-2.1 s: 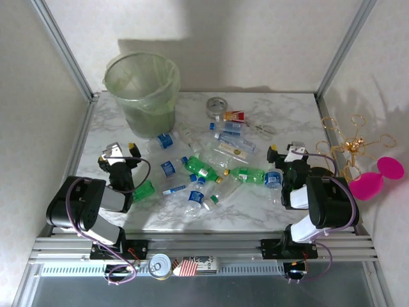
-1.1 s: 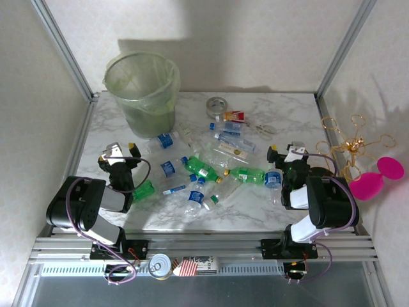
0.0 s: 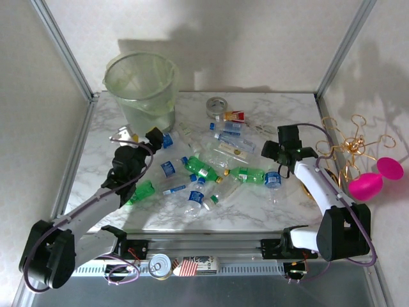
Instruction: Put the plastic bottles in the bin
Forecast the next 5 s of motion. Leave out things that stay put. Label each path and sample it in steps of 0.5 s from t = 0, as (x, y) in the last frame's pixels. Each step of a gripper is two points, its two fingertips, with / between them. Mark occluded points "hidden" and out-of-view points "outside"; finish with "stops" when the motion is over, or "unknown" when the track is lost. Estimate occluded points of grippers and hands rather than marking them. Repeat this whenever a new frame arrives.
clear bottle with blue label and white cap: (273, 184) (272, 184) (271, 185) (267, 175) (261, 152) (249, 134) (224, 129) (221, 130) (218, 128) (193, 113) (150, 71)
green bottle with yellow cap: (246, 175) (244, 175) (240, 175) (238, 176) (237, 178) stops
robot's left gripper: (137, 135)/(155, 128) (171, 136)/(189, 131) (180, 137)/(198, 133) (179, 136)/(197, 133) (181, 134)/(198, 132) (202, 142)/(217, 148) (215, 141)/(229, 147) (219, 142)/(230, 148) (219, 141)/(227, 144) (193, 126)/(203, 128) (143, 72)/(155, 69)
robot's right gripper: (268, 150)/(287, 157) (268, 174)/(285, 181) (263, 175)/(280, 181) (262, 180)/(279, 187) (263, 164)/(276, 169) (237, 119)/(244, 124) (217, 123)/(224, 126) (215, 125)/(222, 128) (213, 122)/(224, 127) (225, 109)/(242, 112) (225, 119)/(243, 124)

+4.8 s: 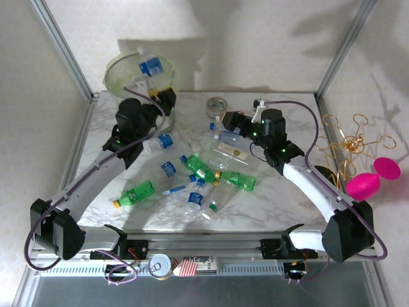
clear bottle with blue label and white cap: (155, 75) (139, 62) (141, 86) hidden hidden hidden hidden hidden hidden hidden hidden
robot's left gripper: (159, 89)/(171, 87) (138, 71)/(150, 66) (137, 79)/(156, 72) (127, 69)/(150, 60) (117, 129)/(137, 118) (109, 159)/(125, 144) (111, 177)/(127, 161) (109, 182)/(117, 159) (120, 191)/(127, 167) (121, 209)/(130, 186) (127, 207)/(133, 189)
robot's right gripper: (225, 115)/(243, 120) (226, 123)/(245, 128) (227, 126)/(247, 130) (228, 130)/(248, 134) (227, 136)/(246, 140) (226, 136)/(244, 141) (227, 137)/(245, 141) (226, 138)/(244, 141) (229, 144)/(247, 148) (230, 145)/(249, 149) (233, 146)/(252, 150)

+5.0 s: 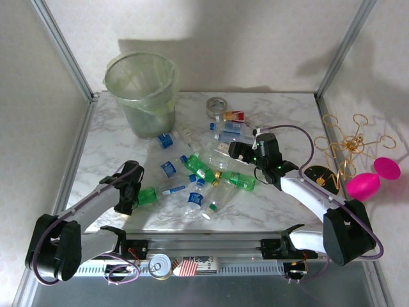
green bottle with yellow cap: (137, 198) (131, 181) (118, 131) (131, 76) (141, 75) hidden hidden hidden hidden hidden hidden
robot's left gripper: (127, 208)/(132, 190) (123, 194)/(127, 179) (97, 134)/(98, 118) (111, 63)/(123, 51) (126, 64)/(141, 58) (126, 74)/(144, 69) (130, 61)/(156, 54) (164, 127)/(184, 124) (167, 141)/(185, 135) (152, 140)/(169, 133) (150, 143)/(167, 135)
robot's right gripper: (233, 146)/(252, 150) (233, 147)/(253, 150) (233, 147)/(252, 150) (232, 146)/(251, 149) (234, 144)/(254, 147) (235, 145)/(255, 149) (233, 145)/(254, 148) (229, 156)/(249, 159) (215, 158)/(234, 157) (209, 164)/(223, 157) (208, 165)/(222, 156)

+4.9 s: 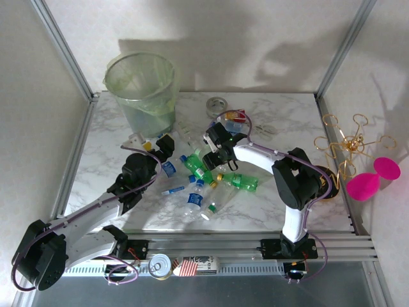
clear unlabelled bottle: (213, 161) (213, 161) (213, 161) (212, 160) (210, 157) (200, 145) (193, 139) (192, 141) (190, 133) (162, 88) (138, 57)
clear bottle with blue label and blue cap: (194, 200) (193, 202) (191, 207) stops
robot's left gripper: (150, 142)/(167, 134) (150, 143)/(166, 134) (150, 143)/(166, 135) (150, 143)/(165, 135) (151, 144)/(165, 135) (165, 141)/(176, 134) (184, 138)/(193, 133) (190, 136)/(197, 132) (189, 128)/(197, 124) (158, 82)/(168, 78) (128, 51)/(141, 44)
robot's right gripper: (209, 164)/(224, 156) (206, 165)/(220, 156) (206, 171)/(222, 159) (208, 171)/(221, 160) (207, 164)/(216, 156) (196, 144)/(206, 136) (187, 149)/(195, 141) (189, 151)/(198, 143) (188, 155)/(204, 139) (197, 157)/(215, 143) (210, 149)/(232, 141)

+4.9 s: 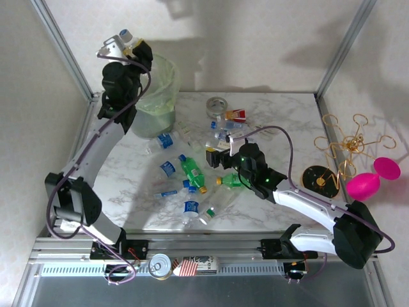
clear unlabelled bottle: (138, 54) (136, 69) hidden hidden hidden hidden hidden hidden hidden hidden hidden
green bottle with yellow cap: (238, 180) (238, 180) (238, 180) (238, 180) (238, 179) (237, 179) (237, 178) (236, 175) (236, 174) (236, 161) (226, 141)
robot's left gripper: (129, 48)/(142, 42) (131, 63)/(144, 57) (129, 66)/(150, 56) (131, 63)/(155, 56) (171, 126)/(189, 124) (185, 148)/(204, 148) (181, 146)/(199, 145) (180, 147)/(199, 145) (176, 146)/(194, 143) (174, 143)/(193, 141) (195, 139)/(210, 145)
robot's right gripper: (209, 149)/(230, 141) (214, 148)/(235, 142) (217, 147)/(239, 144) (220, 149)/(242, 149) (226, 167)/(246, 174) (229, 176)/(247, 188) (233, 167)/(246, 183) (234, 167)/(244, 181) (235, 168)/(243, 179) (236, 158)/(242, 167) (222, 132)/(229, 136)

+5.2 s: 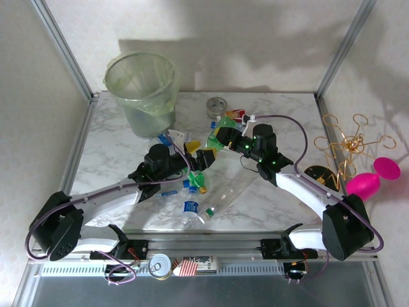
green bottle with yellow cap: (220, 134) (216, 134) (215, 133) (194, 115) (150, 64) (132, 54) (148, 84) hidden hidden hidden hidden
robot's left gripper: (200, 143)/(215, 149) (210, 143)/(223, 149) (213, 143)/(221, 147) (193, 125)/(204, 127) (145, 69)/(159, 66) (132, 64)/(145, 59) (131, 74)/(150, 66) (131, 69)/(153, 61) (157, 127)/(176, 125) (166, 144)/(183, 141) (167, 144)/(185, 141)
robot's right gripper: (217, 131)/(223, 134) (212, 133)/(218, 135) (210, 132)/(220, 136) (224, 122)/(240, 125) (224, 138)/(240, 143) (226, 140)/(241, 144) (226, 140)/(242, 145) (227, 147)/(244, 155) (227, 170)/(245, 180) (219, 193)/(237, 204) (217, 195)/(232, 204)

